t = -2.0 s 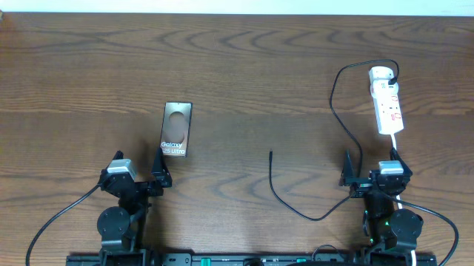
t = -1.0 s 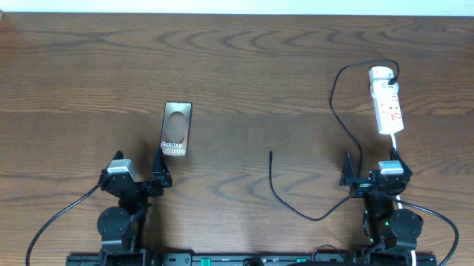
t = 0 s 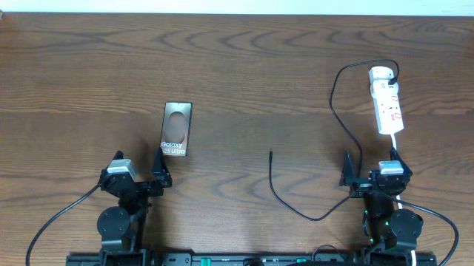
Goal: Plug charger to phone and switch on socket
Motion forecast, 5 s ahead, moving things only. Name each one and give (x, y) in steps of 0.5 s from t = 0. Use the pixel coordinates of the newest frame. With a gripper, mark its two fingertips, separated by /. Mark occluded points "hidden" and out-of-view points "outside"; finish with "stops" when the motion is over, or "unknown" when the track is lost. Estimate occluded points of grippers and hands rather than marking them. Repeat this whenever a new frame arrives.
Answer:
robot's left gripper: (123, 152)/(160, 149) (123, 152)/(160, 149) (123, 153)/(159, 149) (116, 131)/(155, 128) (124, 96)/(163, 93) (132, 96)/(168, 95) (134, 99)/(170, 98) (142, 85)/(178, 87) (152, 112)/(184, 111) (155, 120)/(186, 120) (163, 122)/(194, 123)

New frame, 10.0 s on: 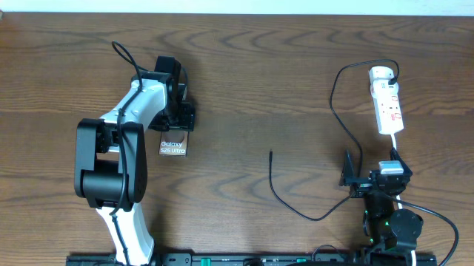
Galaxy smartphone: (176, 129) (175, 123) (177, 114) (183, 99) (186, 92) (194, 81) (197, 75) (193, 79) (168, 114) stops
robot's left gripper: (164, 126)/(188, 128) (164, 126)/(188, 128) (160, 107)/(186, 107) (174, 102)/(198, 94) (185, 101)/(194, 76) (197, 92)/(194, 60) (200, 91)/(195, 57) (191, 90)/(192, 61) (157, 121)/(172, 97) stops
robot's right gripper: (347, 152)/(390, 150) (347, 152)/(390, 150) (347, 152)/(390, 150) (347, 152)/(390, 150) (347, 152)/(390, 150) (347, 152)/(390, 150) (347, 152)/(390, 150) (347, 152)/(390, 150) (347, 152)/(390, 150) (348, 152)/(391, 150) (342, 149)/(383, 140)

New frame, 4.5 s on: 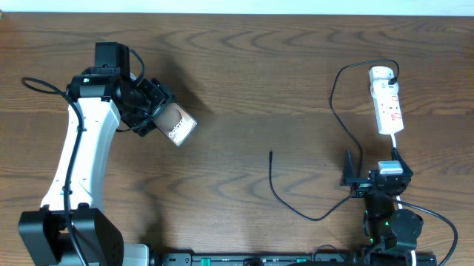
Galaxy smartphone: (169, 117) (169, 117) (169, 117) (169, 117) (169, 117) (170, 116) (172, 115) (173, 114) (174, 113) (183, 114) (185, 114)
robot's left gripper: (156, 122)/(173, 100) (156, 122)/(174, 100) (156, 121)/(174, 99) (156, 121)/(174, 100) (156, 121)/(174, 99) (160, 120)/(173, 95) (162, 120)/(173, 94) (166, 125)/(174, 99) (166, 123)/(173, 97) (180, 126)/(185, 99) (180, 126)/(185, 99)
robot's right gripper: (348, 152)/(391, 150) (342, 149)/(383, 140) (336, 126)/(372, 116) (288, 127)/(310, 117) (256, 115)/(276, 103) (223, 90)/(245, 94) (205, 108)/(215, 104) (204, 111)/(214, 109) (194, 112)/(208, 111) (188, 113)/(202, 113) (188, 111)/(200, 114)

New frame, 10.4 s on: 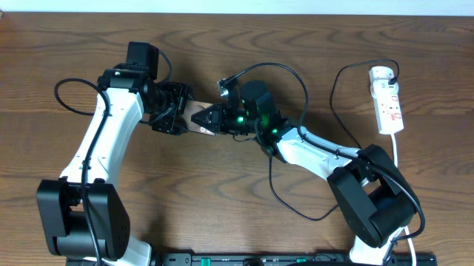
Galaxy smartphone: (192, 116) (192, 116) (192, 117) (199, 115) (216, 104) (209, 95) (206, 90) (203, 85) (202, 77) (202, 70) (202, 68)
robot's left gripper: (185, 127)/(192, 101) (185, 128)/(192, 100) (184, 129)/(193, 98) (184, 121)/(195, 90) (185, 115)/(197, 85) (185, 109)/(198, 80) (185, 103)/(199, 75) (186, 94)/(198, 65) (190, 70)/(197, 53) (193, 59)/(196, 53) (194, 56)/(196, 51)
robot's right gripper: (194, 118)/(194, 118) (194, 118)/(194, 118) (195, 119)/(195, 119) (202, 116)/(202, 116) (219, 106)/(220, 107) (215, 96)/(215, 97) (209, 90)/(209, 90) (199, 84)/(199, 84) (199, 78)/(199, 78) (201, 70)/(201, 71) (200, 69)/(200, 70)

